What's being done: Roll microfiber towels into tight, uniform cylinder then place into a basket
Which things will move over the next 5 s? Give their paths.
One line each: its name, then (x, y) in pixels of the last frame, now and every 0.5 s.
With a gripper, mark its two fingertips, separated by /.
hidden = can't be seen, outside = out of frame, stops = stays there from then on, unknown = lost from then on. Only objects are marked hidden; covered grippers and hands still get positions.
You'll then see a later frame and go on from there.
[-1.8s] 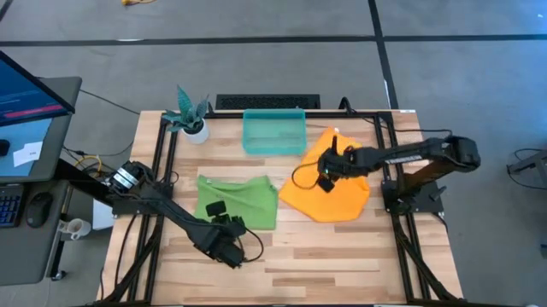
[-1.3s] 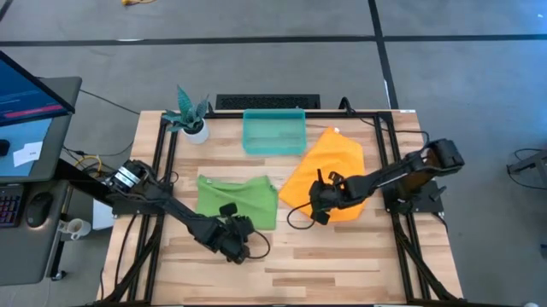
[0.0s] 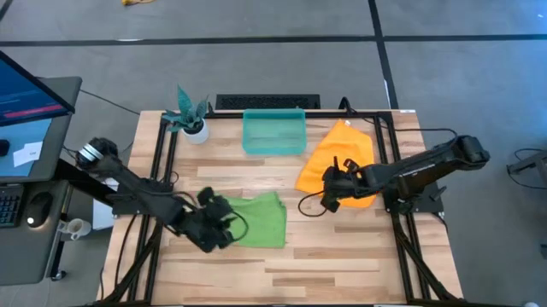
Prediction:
green microfiber towel: (245, 220) (245, 220) (245, 220) (245, 220) (245, 220) (245, 220) (251, 221) (256, 223) stops
robot's left gripper: (235, 211)/(237, 217) (221, 209)/(225, 213) (219, 205)/(225, 213) (218, 207)/(224, 215) (218, 207)/(223, 215) (213, 204)/(219, 212) (209, 202)/(215, 209) (220, 193)/(227, 200) (239, 179)/(244, 187) stops
robot's right gripper: (324, 187)/(328, 181) (300, 201)/(302, 194) (283, 198)/(287, 186) (273, 192)/(278, 181) (271, 198)/(276, 187) (277, 198)/(278, 195) (284, 206)/(284, 206) (296, 215)/(296, 215) (298, 220)/(298, 219) stops

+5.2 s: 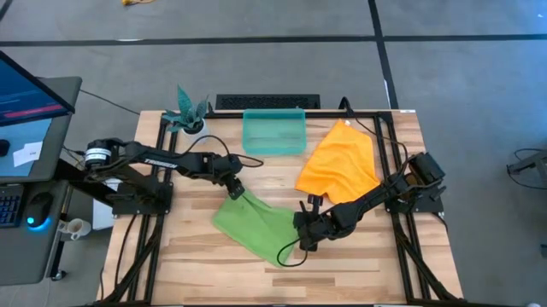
green microfiber towel: (256, 226) (256, 226) (256, 226) (257, 226) (258, 227) (258, 227) (260, 228) (262, 230) (265, 217) (265, 204) (263, 205)
robot's left gripper: (237, 176)/(242, 184) (240, 181)/(244, 187) (244, 186)/(244, 186) (241, 188)/(241, 189) (236, 189)/(238, 193) (235, 190)/(237, 193) (238, 199)/(238, 200) (232, 211)/(232, 212) (226, 207)/(226, 207) (227, 204)/(228, 204) (227, 210)/(229, 213)
robot's right gripper: (298, 221)/(298, 221) (298, 221)/(298, 221) (298, 222)/(298, 221) (299, 222)/(299, 221) (299, 221)/(299, 221) (300, 221)/(300, 221) (300, 218)/(300, 218) (299, 225)/(299, 225) (306, 212)/(306, 212) (308, 195)/(308, 195) (304, 201)/(304, 201)

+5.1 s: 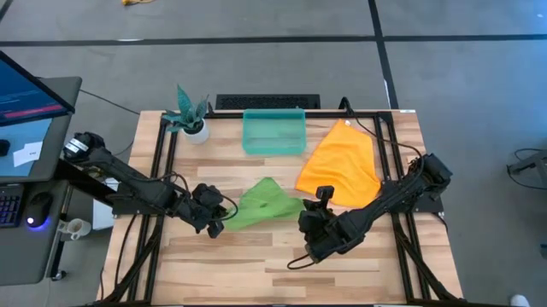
robot's left gripper: (227, 211)/(229, 214) (236, 222)/(237, 228) (254, 237)/(255, 243) (253, 233)/(254, 239) (249, 236)/(250, 242) (250, 241)/(251, 247) (252, 243)/(253, 249) (253, 244)/(254, 246) (249, 238)/(249, 238) (229, 212)/(229, 212) (228, 191)/(228, 191)
robot's right gripper: (304, 201)/(304, 201) (304, 201)/(304, 201) (304, 202)/(304, 202) (304, 202)/(304, 202) (304, 203)/(304, 203) (304, 203)/(304, 203) (304, 204)/(304, 204) (304, 204)/(304, 204) (306, 207)/(306, 207) (310, 206)/(310, 205) (316, 186)/(316, 186)

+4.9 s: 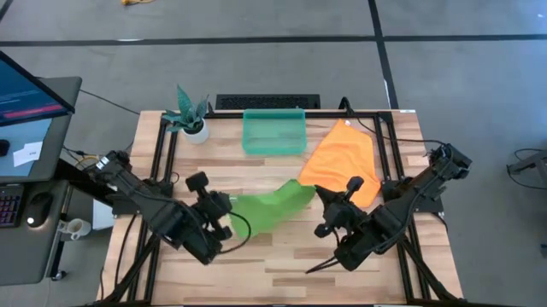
green microfiber towel: (268, 208) (260, 181) (253, 153) (250, 162) (255, 193) (257, 204) (258, 207) (258, 210) (258, 210) (258, 204) (258, 202)
robot's left gripper: (229, 195)/(229, 195) (215, 160)/(215, 160) (204, 119)/(204, 119) (207, 172)/(207, 172) (205, 207)/(205, 207) (216, 231)/(216, 231) (220, 233)/(220, 233) (223, 226)/(223, 226) (222, 217)/(222, 217) (216, 198)/(216, 198) (219, 191)/(219, 191)
robot's right gripper: (316, 186)/(316, 186) (314, 155)/(314, 155) (300, 131)/(300, 131) (289, 164)/(289, 164) (297, 203)/(297, 203) (303, 223)/(303, 223) (305, 225)/(305, 225) (300, 218)/(300, 218) (297, 207)/(297, 207) (292, 187)/(292, 187) (292, 180)/(292, 180)

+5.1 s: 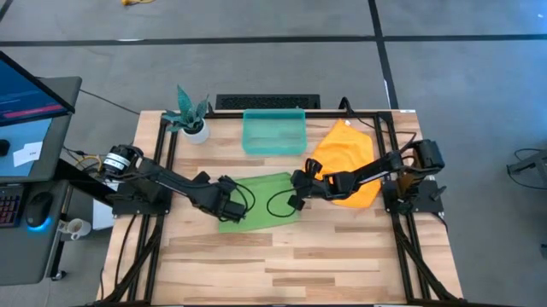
green microfiber towel: (258, 201) (258, 201) (258, 201) (258, 201) (258, 201) (258, 201) (252, 193) (244, 181) (245, 182) (248, 193) (250, 206)
robot's left gripper: (219, 191)/(219, 191) (218, 187)/(221, 190) (221, 192)/(225, 197) (244, 192)/(248, 197) (254, 201)/(258, 205) (247, 208)/(251, 212) (237, 196)/(242, 200) (241, 179)/(246, 183) (269, 195)/(272, 201) (270, 221)/(270, 227) (252, 235)/(252, 242)
robot's right gripper: (290, 180)/(290, 180) (290, 177)/(291, 177) (290, 179)/(293, 173) (302, 162)/(308, 153) (310, 171)/(315, 162) stops

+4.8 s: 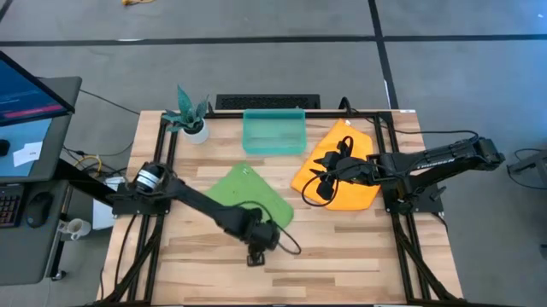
green microfiber towel: (250, 206) (250, 206) (252, 205) (266, 217) (259, 220) (255, 220) (255, 217) (256, 204) (257, 198) stops
robot's left gripper: (262, 238)/(262, 245) (252, 204)/(254, 210) (250, 193)/(254, 199) (271, 208)/(272, 214) (258, 209)/(259, 215) (251, 221)/(251, 227) (248, 223)/(248, 230) (247, 203)/(249, 209) (245, 201)/(247, 207) (243, 232)/(244, 239) (244, 234)/(245, 241)
robot's right gripper: (309, 170)/(313, 161) (308, 170)/(312, 161) (308, 170)/(312, 161) (308, 170)/(312, 161) (309, 174)/(312, 165) (309, 173)/(312, 164) (309, 173)/(312, 164) (308, 173)/(312, 164) (307, 174)/(310, 165) (311, 206)/(311, 195) (300, 222)/(298, 212)

